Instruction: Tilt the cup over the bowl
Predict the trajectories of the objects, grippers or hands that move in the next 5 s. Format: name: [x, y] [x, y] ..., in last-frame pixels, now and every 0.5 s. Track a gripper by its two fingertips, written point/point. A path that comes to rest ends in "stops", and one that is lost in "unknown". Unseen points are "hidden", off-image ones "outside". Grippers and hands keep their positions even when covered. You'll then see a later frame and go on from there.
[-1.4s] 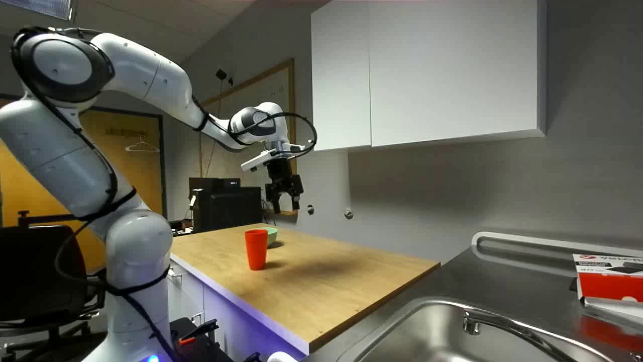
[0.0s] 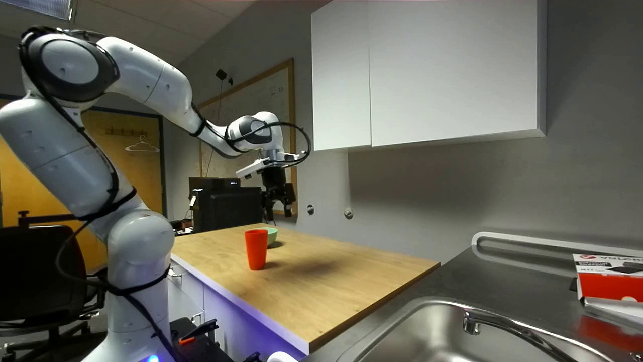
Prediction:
red plastic cup: [257, 248] [257, 248] [257, 248] [257, 248] [257, 244] [260, 234] [266, 226] [265, 224] [260, 221] [263, 216] [267, 209]
gripper: [290, 216]/[273, 220] [273, 223]/[259, 225] [270, 235]/[260, 235] [266, 246]/[264, 246] [263, 241]/[263, 241] [264, 222]/[264, 222] [273, 214]/[273, 215] [268, 216]/[268, 217] [260, 211]/[260, 212] [261, 206]/[261, 207] [263, 200]/[264, 200]

